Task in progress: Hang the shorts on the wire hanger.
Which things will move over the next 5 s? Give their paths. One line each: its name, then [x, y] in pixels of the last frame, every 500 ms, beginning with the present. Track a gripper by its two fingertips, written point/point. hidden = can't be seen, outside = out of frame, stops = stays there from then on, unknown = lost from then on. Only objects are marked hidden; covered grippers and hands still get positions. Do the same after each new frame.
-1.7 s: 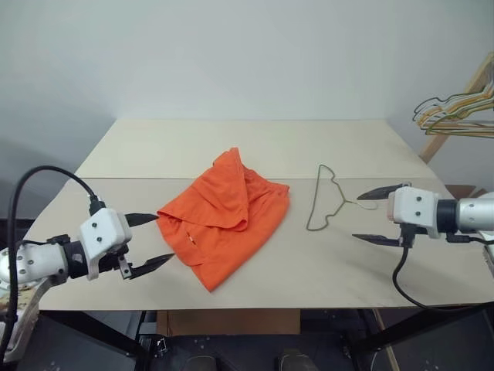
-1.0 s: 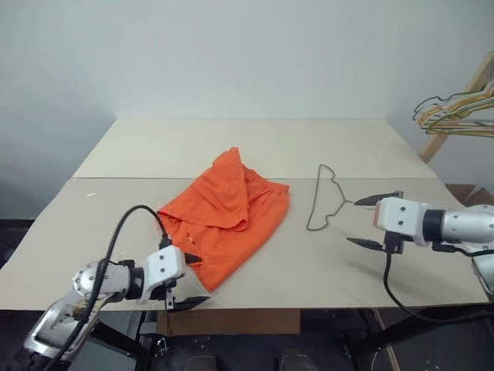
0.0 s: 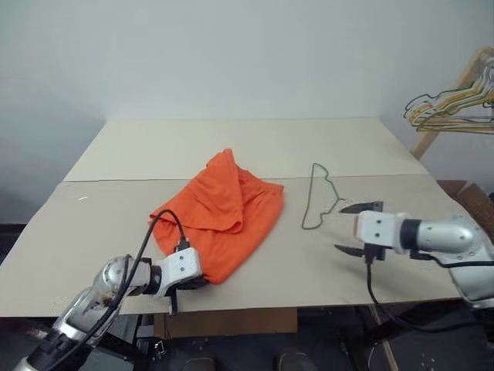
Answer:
orange shorts: [218, 216] [211, 222] [206, 225] [201, 227] [208, 197] [217, 160] [225, 122] [223, 185] [224, 228] [222, 246] [218, 247]
left gripper: [207, 280]/[208, 283] [192, 279]/[193, 284] [176, 273]/[176, 279] [161, 267]/[160, 274] [150, 213]/[150, 219] [138, 145]/[140, 151] [127, 78]/[129, 83] [152, 204]/[152, 214] [165, 279]/[164, 297] [174, 293]/[173, 326] [185, 264]/[187, 302]
right gripper: [338, 212]/[333, 246] [311, 213]/[307, 238] [291, 216]/[290, 230] [272, 219]/[273, 222] [284, 190]/[285, 193] [297, 152]/[298, 155] [310, 114]/[311, 117] [302, 195]/[304, 202] [301, 242]/[306, 254] [300, 251]/[307, 271] [296, 229]/[302, 247]

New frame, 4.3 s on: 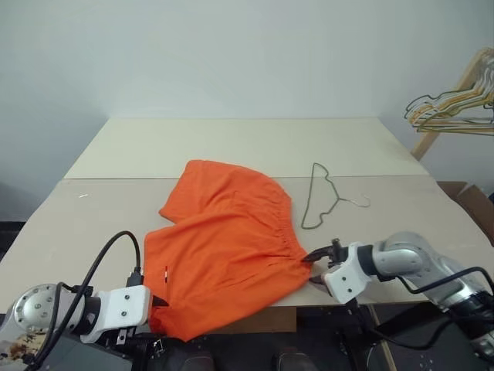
orange shorts: [224, 245] [220, 247] [216, 248] [213, 250] [212, 250] [210, 251] [210, 251] [214, 249] stops
green wire hanger: [324, 197] [320, 195] [316, 194] [317, 194] [324, 194] [317, 194] [311, 192] [291, 164] [250, 132] [230, 137] [219, 137]
left gripper: [169, 305]/[168, 335] [180, 276]/[181, 311] [192, 247]/[195, 287] [195, 239]/[199, 281] [195, 244]/[198, 285] [196, 246]/[200, 287] [199, 240]/[204, 283] [207, 188]/[219, 211] [212, 134]/[223, 132] [209, 129]/[212, 130] [194, 132]/[197, 134]
right gripper: [302, 260]/[309, 280] [297, 238]/[304, 257] [293, 216]/[299, 233] [300, 211]/[305, 224] [309, 213]/[315, 222] [302, 210]/[306, 216] [303, 210]/[306, 213] [293, 197]/[294, 200] [269, 181]/[269, 185] [262, 194]/[263, 200] [272, 206]/[274, 217]

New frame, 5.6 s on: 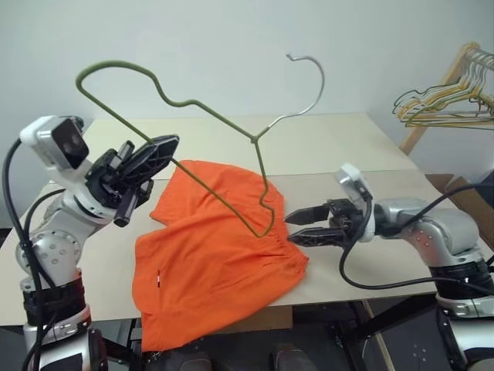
orange shorts: [216, 249] [216, 249] [216, 249] [219, 247] [221, 247] [221, 247] [222, 246] [224, 246] [226, 246] [231, 241] [237, 234]
green wire hanger: [207, 137] [218, 139] [219, 138] [264, 148] [319, 190] [339, 225] [337, 234] [322, 227] [307, 219] [303, 208] [305, 196]
left gripper: [177, 135]/[179, 138] [187, 137]/[190, 140] [192, 139]/[195, 143] [205, 187]/[213, 208] [216, 228]/[224, 264] [220, 237]/[227, 274] [222, 243]/[228, 281] [222, 247]/[229, 284] [222, 250]/[229, 288] [224, 253]/[231, 290] [226, 254]/[233, 291]
right gripper: [284, 220]/[287, 238] [265, 222]/[266, 240] [258, 226]/[258, 234] [289, 231]/[289, 233] [338, 252]/[338, 255] [360, 274]/[360, 276] [359, 277]/[360, 280] [343, 268]/[344, 271] [327, 259]/[328, 262] [318, 246]/[319, 248] [315, 233]/[315, 235]

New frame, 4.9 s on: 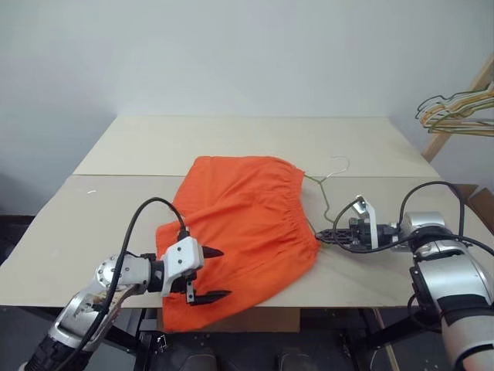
orange shorts: [236, 236] [236, 230] [228, 232] [220, 236] [219, 237] [219, 238] [214, 236] [211, 235] [212, 235] [219, 238] [242, 232]
green wire hanger: [306, 199] [297, 181] [279, 177] [260, 176] [250, 176] [250, 178] [240, 172] [231, 167] [229, 169] [222, 181] [234, 184]
left gripper: [225, 254]/[232, 291] [225, 208]/[237, 244] [225, 163]/[233, 198] [225, 138]/[227, 172] [223, 159]/[222, 183] [222, 175]/[222, 178] [212, 171]/[212, 173] [204, 168]/[204, 170] [201, 170]/[202, 172] [193, 177]/[193, 180] [196, 180]/[196, 183]
right gripper: [315, 235]/[316, 237] [313, 222]/[314, 225] [306, 213]/[307, 216] [299, 206]/[300, 209] [293, 202]/[294, 205] [294, 202]/[295, 205] [315, 203]/[308, 216] [322, 208]/[311, 225] [286, 221]/[286, 224] [300, 213]/[300, 217] [316, 197]/[316, 201]

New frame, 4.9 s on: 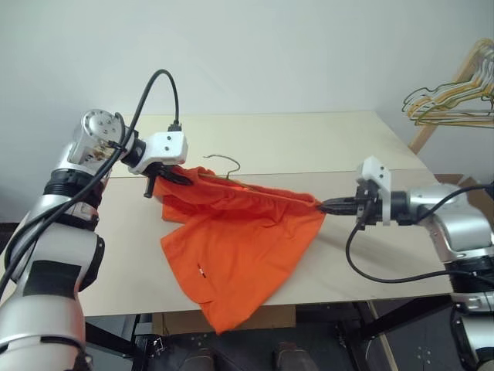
orange shorts: [236, 234] [258, 228] [261, 234] [262, 235] [268, 235] [273, 234] [298, 222] [328, 210] [369, 203] [435, 194] [445, 196]
green wire hanger: [230, 186] [245, 179] [247, 183] [249, 184] [258, 178] [268, 172] [308, 154] [365, 141] [430, 151] hidden hidden
left gripper: [191, 182]/[191, 184] [211, 177]/[211, 180] [218, 182]/[218, 185] [221, 184]/[221, 186] [216, 174]/[217, 187] [212, 165]/[214, 188] [205, 137]/[212, 171] [203, 104]/[219, 140] [203, 107]/[221, 143] [214, 127]/[234, 159] [222, 137]/[241, 170]
right gripper: [317, 205]/[317, 208] [308, 177]/[308, 180] [295, 182]/[293, 188] [300, 182]/[294, 202] [305, 185]/[301, 198] [310, 188]/[309, 194] [338, 182]/[338, 185] [379, 170]/[379, 173] [431, 145]/[432, 149] [485, 145]/[486, 148] outside

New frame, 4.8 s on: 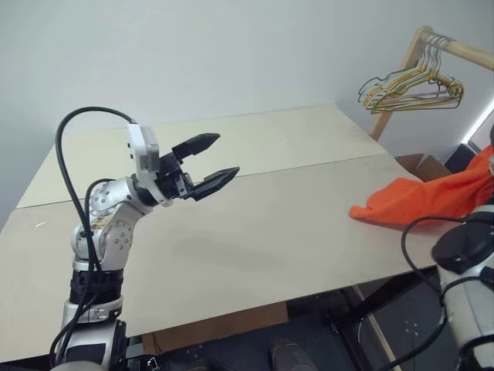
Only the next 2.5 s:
orange shorts: [444, 195] [446, 197] [447, 198] [448, 203] [449, 209] [451, 215]
left gripper: [221, 135]/[240, 168] [223, 138]/[242, 172] [226, 140]/[245, 176] [228, 142]/[245, 179] [219, 149]/[237, 185] [204, 161]/[223, 194]

